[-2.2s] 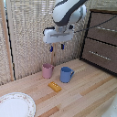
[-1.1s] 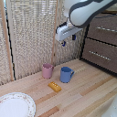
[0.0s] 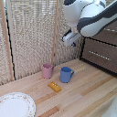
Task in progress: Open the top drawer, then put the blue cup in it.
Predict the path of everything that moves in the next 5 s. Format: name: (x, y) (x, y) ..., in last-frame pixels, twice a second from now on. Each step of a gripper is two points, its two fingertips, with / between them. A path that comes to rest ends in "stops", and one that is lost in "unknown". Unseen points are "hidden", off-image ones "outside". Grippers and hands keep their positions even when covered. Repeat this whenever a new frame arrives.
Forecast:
gripper: (84, 37)/(75, 44) (90, 33)/(81, 41) (97, 26)/(87, 36) (100, 25)/(91, 35) (103, 26)/(95, 36) (105, 25)/(99, 35) (106, 26)/(102, 36) (107, 25)/(104, 35) (107, 26)/(104, 36) (107, 28)/(105, 33) (105, 29)/(105, 30)

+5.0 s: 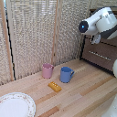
brown fabric drawer with metal handle: (104, 28) (102, 30) (101, 31) (101, 31) (100, 32) stops
gripper: (105, 29)/(105, 30) (101, 30)/(100, 32) (100, 30)/(99, 32) (100, 30)/(99, 32) (96, 31)/(96, 35) (95, 27)/(94, 37) (91, 24)/(90, 36) (89, 29)/(86, 40) (87, 36)/(83, 46) (85, 42)/(79, 52) (81, 46)/(75, 54)

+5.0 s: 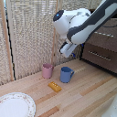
blue cup: (66, 75) (66, 75) (66, 75) (66, 75) (66, 75) (66, 75) (66, 75) (64, 75) (62, 71) (60, 58) (60, 46)
gripper: (81, 46)/(75, 54) (80, 50)/(73, 57) (79, 54)/(72, 60) (77, 61)/(70, 66) (74, 68)/(67, 72) (73, 71)/(66, 75) (73, 72)/(67, 75) (68, 73)/(67, 74) (66, 68)/(65, 68) (63, 55)/(63, 55) (65, 43)/(64, 43)

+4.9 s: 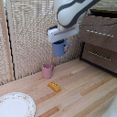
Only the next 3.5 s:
blue cup: (60, 48) (63, 36) (67, 24) (75, 11) (84, 2) (94, 0) (99, 1) hidden
gripper: (64, 45)/(63, 46) (68, 34)/(67, 35) (72, 23)/(71, 23) (80, 8)/(80, 9) outside outside (109, 1)/(108, 1) (114, 6)/(112, 7)

